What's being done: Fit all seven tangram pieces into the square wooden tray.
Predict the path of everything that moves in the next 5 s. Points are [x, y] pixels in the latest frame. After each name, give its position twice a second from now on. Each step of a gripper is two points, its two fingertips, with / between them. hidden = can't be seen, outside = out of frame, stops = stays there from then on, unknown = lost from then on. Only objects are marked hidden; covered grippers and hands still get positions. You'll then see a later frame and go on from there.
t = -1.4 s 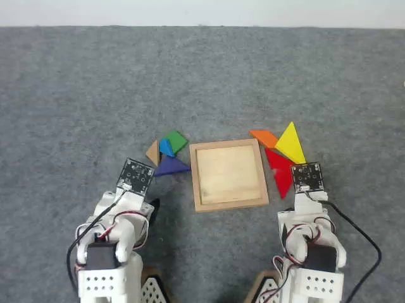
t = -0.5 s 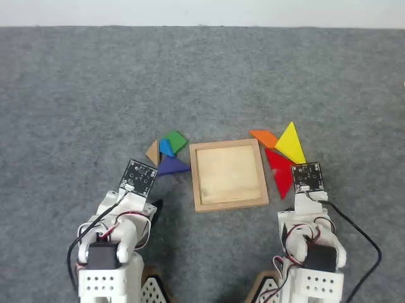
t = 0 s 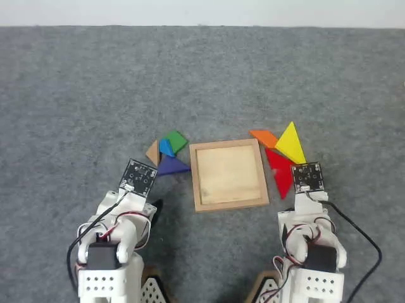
large red triangle: [282, 170] [282, 170] [282, 170] [282, 170] [280, 173] [283, 190] [289, 214] [289, 214] [289, 214] [286, 218] [285, 218]
right gripper: [292, 208]/[301, 206] [285, 194]/[297, 190] [279, 179]/[294, 175] [272, 165]/[290, 159] [274, 170]/[291, 164] [283, 172]/[299, 167] [297, 173]/[312, 167] [282, 202]/[296, 193] [289, 217]/[303, 206] [296, 202]/[311, 193] [283, 199]/[297, 190]

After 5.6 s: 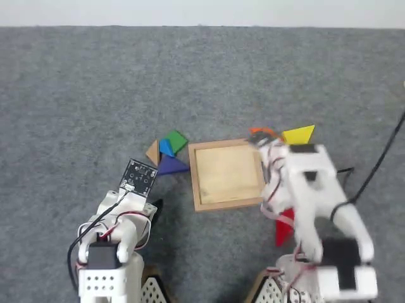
large red triangle: [285, 218] [301, 213] [307, 211] [307, 211] hidden hidden [305, 181] stops
right gripper: [280, 206]/[295, 197] [298, 198]/[314, 191] [319, 192]/[334, 188] [300, 213]/[314, 205] [293, 237]/[308, 223] [304, 202]/[318, 193] [306, 175]/[321, 171] [301, 166]/[318, 167] [305, 170]/[322, 174] [303, 175]/[322, 179] [300, 175]/[319, 180]

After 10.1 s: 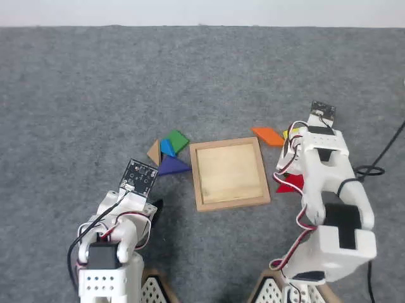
large red triangle: [297, 179] [298, 181] [301, 187] [307, 192] [308, 196] [307, 196] [307, 195] [298, 180] stops
right gripper: [293, 170]/[310, 177] [293, 174]/[310, 181] [292, 181]/[309, 188] [299, 185]/[317, 194] [299, 190]/[316, 198] [298, 194]/[315, 201] [296, 193]/[314, 201] [299, 164]/[315, 172] [301, 165]/[317, 175] [295, 174]/[311, 181] [294, 177]/[310, 185]

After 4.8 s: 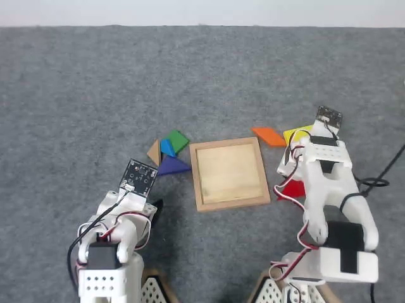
large red triangle: [297, 182] [297, 182] [294, 179] [286, 177] [286, 177] [284, 177] [279, 180] [276, 184] [276, 181] [275, 177] [275, 175]
square wooden tray: [230, 174] [230, 174] [230, 174] [230, 174] [230, 174] [230, 174] [229, 174] [228, 174] [226, 172] [218, 173] [218, 173]
right gripper: [294, 175]/[310, 184] [293, 178]/[309, 186] [291, 173]/[307, 180] [284, 163]/[301, 167] [303, 165]/[320, 169] [286, 168]/[303, 170] [276, 171]/[293, 170] [270, 181]/[289, 178] [266, 183]/[285, 176] [266, 181]/[285, 174] [270, 172]/[287, 163]

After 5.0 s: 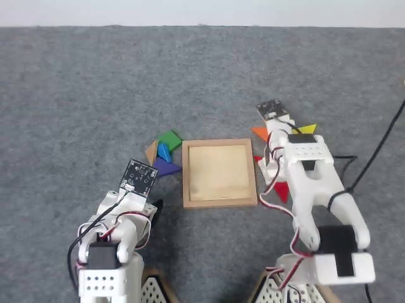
right gripper: [270, 172]/[287, 163] [265, 172]/[282, 162] [262, 175]/[278, 163] [261, 180]/[277, 168] [266, 184]/[282, 172] [268, 187]/[283, 175] [265, 188]/[281, 175] [265, 185]/[280, 173] [263, 174]/[280, 163] [266, 171]/[282, 160] [261, 173]/[277, 162]

